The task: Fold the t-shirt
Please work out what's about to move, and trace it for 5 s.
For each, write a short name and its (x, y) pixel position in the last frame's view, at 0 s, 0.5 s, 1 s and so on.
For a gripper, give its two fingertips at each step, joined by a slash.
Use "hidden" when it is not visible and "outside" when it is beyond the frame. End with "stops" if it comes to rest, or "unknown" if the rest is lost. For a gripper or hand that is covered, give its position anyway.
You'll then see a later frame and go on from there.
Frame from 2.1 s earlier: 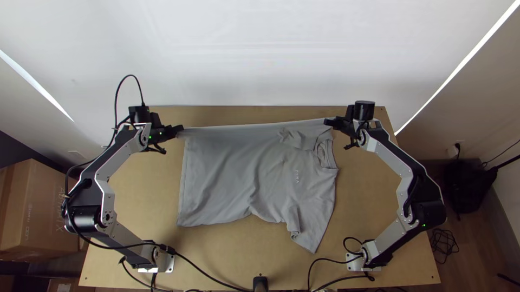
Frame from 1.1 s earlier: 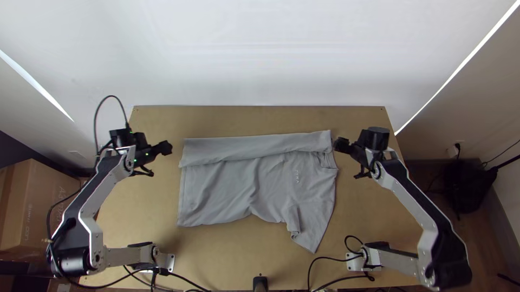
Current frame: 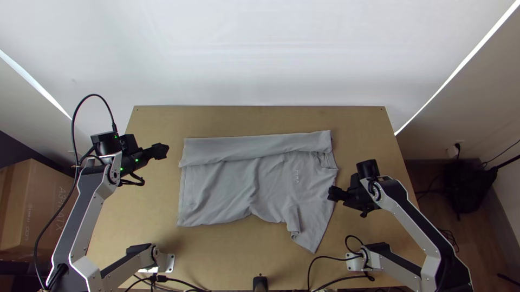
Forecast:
grey t-shirt: (260, 181) (260, 181) (260, 181) (260, 181) (260, 181) (261, 180) (261, 178) (261, 174) (261, 168) (260, 160) (258, 154)
robot's left gripper: (154, 153)/(174, 148) (155, 154)/(174, 149) (159, 186)/(180, 186) (166, 219)/(186, 228) (168, 223)/(186, 234) (173, 216)/(189, 230) (165, 212)/(181, 224) (173, 185)/(192, 195) (170, 166)/(190, 172) (170, 148)/(190, 152) (171, 140)/(190, 142)
robot's right gripper: (325, 197)/(345, 203) (322, 203)/(342, 209) (320, 204)/(340, 209) (320, 202)/(340, 207) (321, 199)/(341, 206) (323, 197)/(343, 203) (332, 190)/(351, 197) (328, 182)/(348, 186) (329, 165)/(349, 169) (325, 145)/(345, 149) (322, 128)/(340, 132)

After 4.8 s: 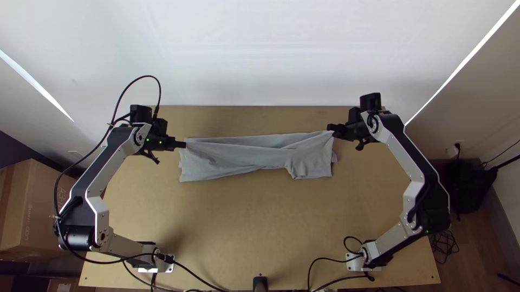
grey t-shirt: (258, 156) (257, 152) (257, 153) (257, 153) (257, 153) (256, 153) (241, 154) (219, 156) (241, 153) (249, 153) (251, 153)
robot's left gripper: (170, 145)/(190, 147) (173, 135)/(192, 135) (172, 140)/(188, 138) (172, 153)/(184, 148) (180, 161)/(191, 155) (191, 159)/(204, 156) (159, 164)/(172, 157) (155, 151)/(170, 146) (220, 138)/(238, 136) (246, 140)/(264, 139) (268, 145)/(286, 148)
robot's right gripper: (323, 131)/(342, 136) (319, 127)/(337, 132) (335, 119)/(353, 125) (337, 101)/(346, 116) (340, 95)/(344, 112) (338, 95)/(342, 113) (337, 101)/(341, 118) (336, 104)/(340, 121) (336, 106)/(341, 123) (339, 107)/(344, 124) (335, 116)/(341, 131)

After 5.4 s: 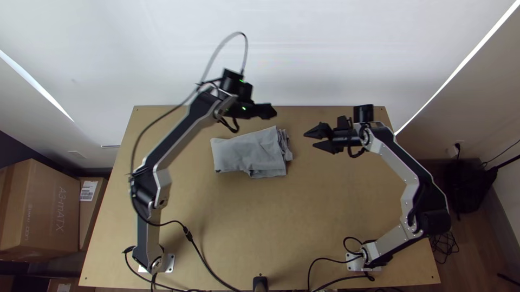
grey t-shirt: (253, 152) (253, 152) (253, 152) (261, 150) (294, 140) (337, 133) (363, 135) stops
robot's left gripper: (262, 115)/(281, 116) (176, 63)/(202, 60) (138, 69)/(165, 63) (133, 71)/(160, 65) (132, 72)/(159, 65) (133, 71)/(159, 64) (130, 73)/(157, 66) (111, 73)/(139, 66) (52, 99)/(83, 89) (79, 153)/(109, 147) (121, 175)/(146, 170)
robot's right gripper: (301, 134)/(312, 145) (285, 140)/(297, 147) (271, 145)/(284, 149) (270, 145)/(283, 150) (317, 132)/(328, 141) (364, 127)/(372, 142) (392, 135)/(402, 151) (391, 105)/(408, 119) (447, 80)/(480, 92) (458, 158)/(501, 167) (399, 165)/(426, 175)

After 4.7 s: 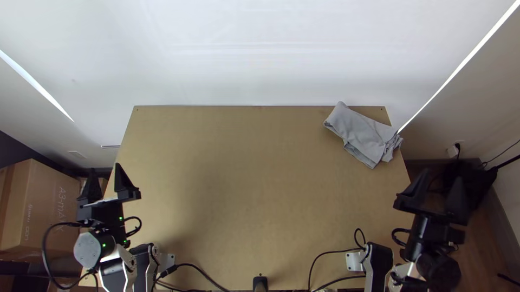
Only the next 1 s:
robot's left gripper: (99, 166)/(127, 161) (129, 180)/(154, 176) (129, 180)/(154, 176)
robot's right gripper: (427, 166)/(462, 175) (390, 168)/(415, 177) (381, 175)/(405, 184)

